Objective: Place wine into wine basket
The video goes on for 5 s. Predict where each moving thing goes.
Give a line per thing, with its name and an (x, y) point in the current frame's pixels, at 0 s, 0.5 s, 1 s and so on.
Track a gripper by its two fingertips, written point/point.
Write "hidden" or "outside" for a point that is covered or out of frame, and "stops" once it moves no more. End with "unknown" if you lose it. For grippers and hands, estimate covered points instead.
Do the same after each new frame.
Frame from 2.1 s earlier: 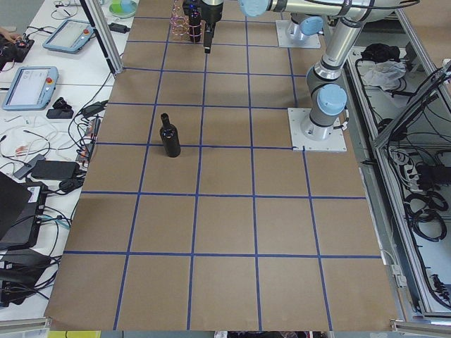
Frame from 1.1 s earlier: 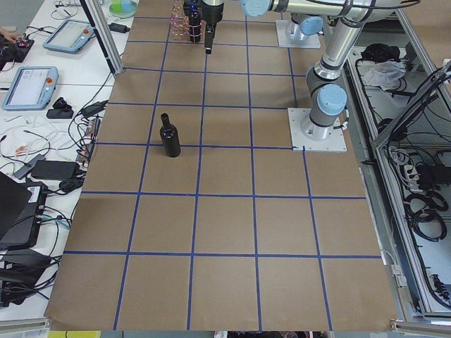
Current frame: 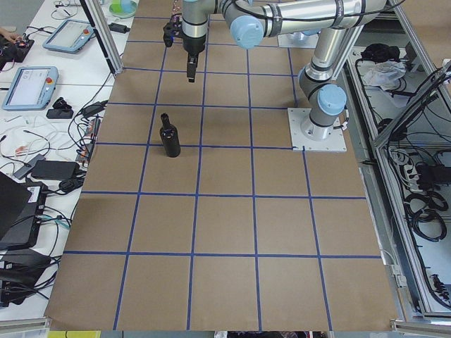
dark wine bottle: (170, 137) (170, 137) (170, 137) (170, 137) (170, 137) (170, 137) (169, 131) (171, 120) (185, 89) (198, 71) (210, 64)
robot's left gripper: (192, 81)/(194, 65) (168, 104)/(172, 86) (162, 125)/(166, 107) (163, 130)/(167, 112) (167, 131)/(170, 114) (167, 130)/(170, 118) (168, 127)/(170, 121) (169, 107)/(170, 101) (182, 72)/(183, 67) (202, 55)/(202, 50) (217, 48)/(217, 43)

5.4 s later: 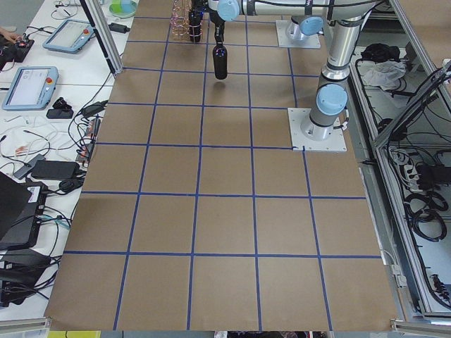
robot's left gripper: (221, 47)/(221, 43) (223, 50)/(224, 45) (223, 51)/(224, 46) (224, 50)/(225, 45) (223, 50)/(226, 37) (214, 41)/(215, 27) (199, 52)/(200, 37) (198, 60)/(199, 44) stops
robot's right gripper: outside outside outside outside outside outside (210, 12)/(211, 1) (218, 38)/(219, 26) (224, 46)/(224, 35) (225, 48)/(226, 39) (226, 47)/(226, 43)

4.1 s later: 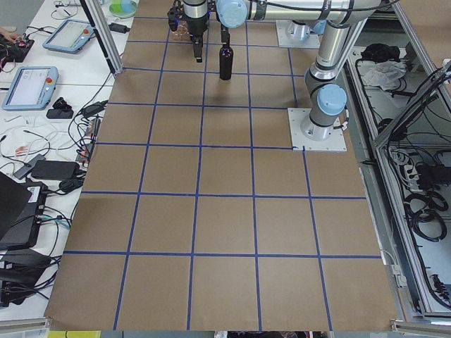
dark wine bottle: (225, 60) (225, 59) (225, 59) hidden hidden hidden hidden hidden (196, 4) (196, 10) (196, 14)
robot's left gripper: (200, 62)/(200, 46) (200, 62)/(200, 47) (200, 62)/(201, 46) (200, 60)/(201, 45) (201, 60)/(201, 44) (201, 59)/(202, 43) (202, 58)/(202, 42) (206, 51)/(207, 35) (207, 53)/(208, 39) stops
robot's right gripper: (224, 47)/(225, 36) (226, 48)/(226, 40) (226, 46)/(226, 42) (225, 31)/(225, 27) outside outside outside outside outside outside outside

